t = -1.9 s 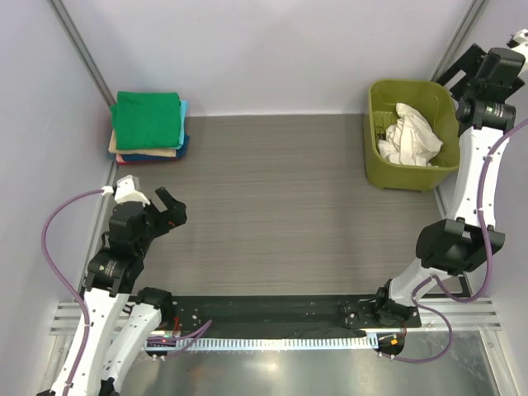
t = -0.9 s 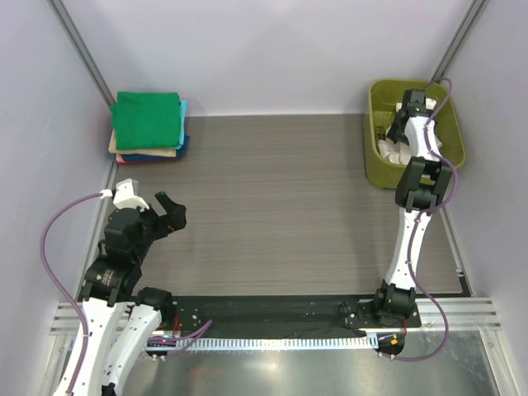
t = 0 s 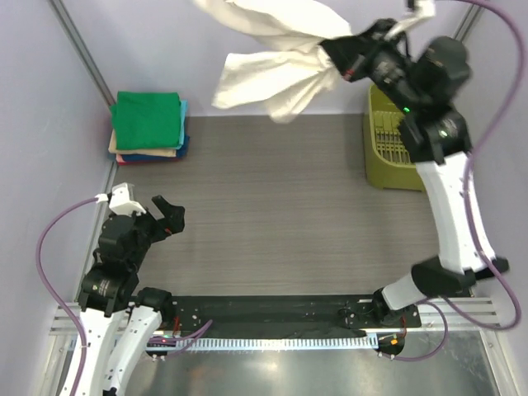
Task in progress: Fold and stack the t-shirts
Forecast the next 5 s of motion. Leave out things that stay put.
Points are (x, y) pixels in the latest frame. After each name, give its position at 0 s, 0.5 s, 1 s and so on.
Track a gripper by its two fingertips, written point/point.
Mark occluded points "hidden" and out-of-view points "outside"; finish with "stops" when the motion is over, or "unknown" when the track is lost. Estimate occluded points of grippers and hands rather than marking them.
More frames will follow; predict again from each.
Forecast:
cream t-shirt: (276, 51) (308, 186) (314, 216) (314, 216) (314, 216) (314, 216) (314, 216) (312, 215) (282, 203) (264, 203) (259, 203)
robot's left gripper: (155, 216)/(183, 207) (152, 216)/(181, 206) (172, 216)/(198, 209) (234, 213)/(255, 209) (267, 198)/(274, 196) (235, 148)/(235, 148) (249, 209)/(267, 204) (270, 202)/(277, 198) (234, 167)/(234, 167) (218, 182)/(218, 181) (213, 185)/(213, 184)
robot's right gripper: (321, 42)/(323, 41) (310, 200)/(335, 206) (336, 195)/(367, 196) (331, 210)/(361, 214) (322, 230)/(349, 236) (317, 226)/(343, 233) (332, 233)/(359, 246) (336, 242)/(362, 256) (337, 249)/(362, 264) (314, 257)/(334, 264) (286, 261)/(306, 264)

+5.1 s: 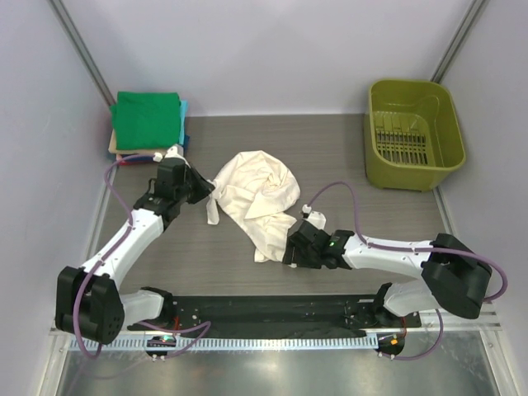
cream t-shirt: (258, 203) (252, 205) (234, 212) (227, 204) (284, 209) (287, 211) (285, 210) (278, 205) (272, 202) (271, 201) (268, 191)
robot's left gripper: (213, 186)/(213, 186) (206, 187)/(206, 187) (156, 156)/(156, 156) (137, 125)/(137, 125) (205, 170)/(224, 158) (212, 155)/(236, 152) (219, 201)/(241, 198) (205, 143)/(230, 140) (218, 215)/(244, 212) (219, 226)/(243, 220) (198, 207)/(220, 196)
robot's right gripper: (284, 260)/(301, 262) (297, 259)/(297, 259) (298, 199)/(299, 199) (346, 166)/(347, 167) (316, 158)/(343, 165) (314, 181)/(341, 186) (305, 211)/(331, 216) (281, 179)/(304, 185) (303, 170)/(328, 176) (312, 150)/(334, 157) (315, 131)/(336, 139)

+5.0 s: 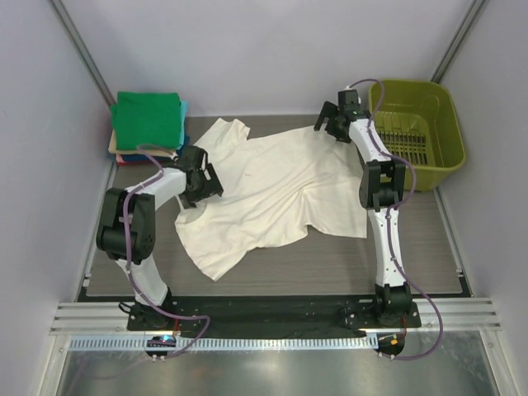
robot's left gripper: (198, 205)/(220, 194) (195, 216)/(222, 204) (197, 280)/(222, 269) (205, 275)/(228, 264) (211, 261)/(218, 258) (208, 259)/(212, 257) (203, 253)/(203, 253) (197, 263)/(210, 256) (206, 275)/(220, 267) (211, 276)/(217, 273) (199, 239)/(199, 239)
robot's right gripper: (315, 130)/(335, 139) (292, 135)/(319, 140) (326, 232)/(352, 242) (328, 238)/(354, 249) (340, 224)/(361, 240) (345, 222)/(351, 227) (348, 233)/(348, 233) (353, 242)/(353, 242) (353, 244)/(353, 244) (354, 244)/(354, 244) (363, 234)/(363, 234)

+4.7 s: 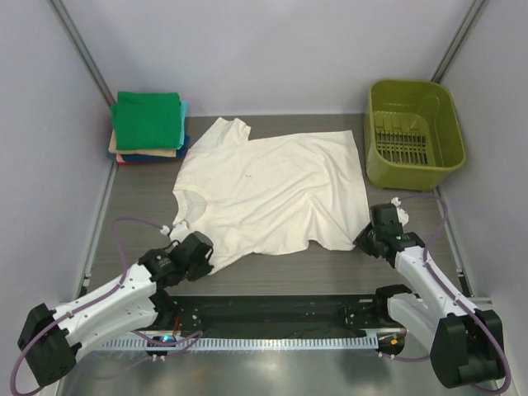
cream t-shirt: (267, 195) (269, 191) (266, 184) (264, 183) (263, 182) (263, 182) (263, 182) (258, 167) (262, 205) stops
robot's left gripper: (209, 266)/(209, 266) (189, 238)/(189, 238) (187, 206)/(187, 206) (186, 171)/(194, 166) (171, 208)/(189, 193) (166, 235)/(179, 218) (170, 227)/(176, 216) (159, 182)/(159, 182) (170, 244)/(170, 244) (158, 236)/(165, 221) (178, 143)/(193, 134)
robot's right gripper: (356, 242)/(356, 243) (368, 230)/(368, 230) (366, 213)/(366, 213) (348, 164)/(363, 175) (347, 193)/(368, 207) (349, 217)/(367, 230) (360, 212)/(361, 214) (366, 183)/(366, 183) (365, 241)/(365, 241) (356, 226)/(373, 244) (341, 186)/(363, 199)

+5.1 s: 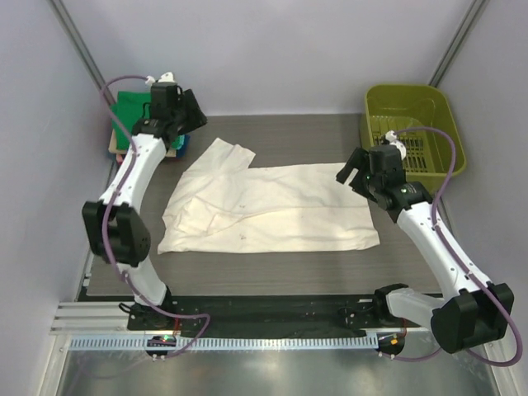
cream t-shirt: (263, 206) (263, 206) (263, 206) (263, 206) (263, 206) (263, 206) (263, 206) (263, 205) (265, 209) (267, 219) (269, 220)
robot's left gripper: (190, 125)/(205, 118) (210, 135)/(222, 131) (215, 142)/(223, 139) (206, 145)/(206, 145) (196, 146)/(196, 146) (196, 146)/(196, 146) (204, 146)/(204, 146) (200, 130)/(200, 129) (189, 158)/(189, 158) (167, 201)/(175, 195) (172, 235)/(186, 222)
robot's right gripper: (339, 175)/(362, 188) (334, 181)/(358, 191) (331, 185)/(356, 194) (325, 161)/(347, 167) (337, 160)/(356, 166) (346, 161)/(350, 163) (344, 163)/(344, 163) (347, 160)/(347, 160) (357, 175)/(357, 175) (361, 194)/(373, 200) (332, 190)/(357, 200)

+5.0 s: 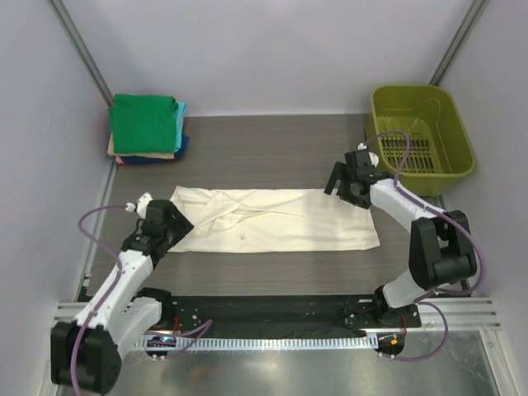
cream t-shirt: (269, 220) (277, 217) (270, 217) (270, 217) (270, 217) (270, 217) (270, 216) (270, 209) (269, 184) stops
robot's left gripper: (175, 236)/(189, 223) (201, 206)/(214, 196) (249, 138)/(269, 131) (215, 166)/(238, 159) (218, 276)/(238, 272) (222, 298)/(237, 294) (236, 298)/(240, 297) (242, 270)/(242, 270) (232, 209)/(232, 209) (238, 192)/(238, 192) (232, 158)/(244, 150)
robot's right gripper: (329, 193)/(354, 203) (315, 219)/(340, 227) (258, 246)/(286, 248) (283, 209)/(312, 213) (296, 289)/(322, 290) (294, 296)/(310, 297) (302, 296)/(305, 297) (298, 270)/(298, 270) (305, 203)/(305, 203) (303, 192)/(304, 193) (293, 154)/(311, 160)

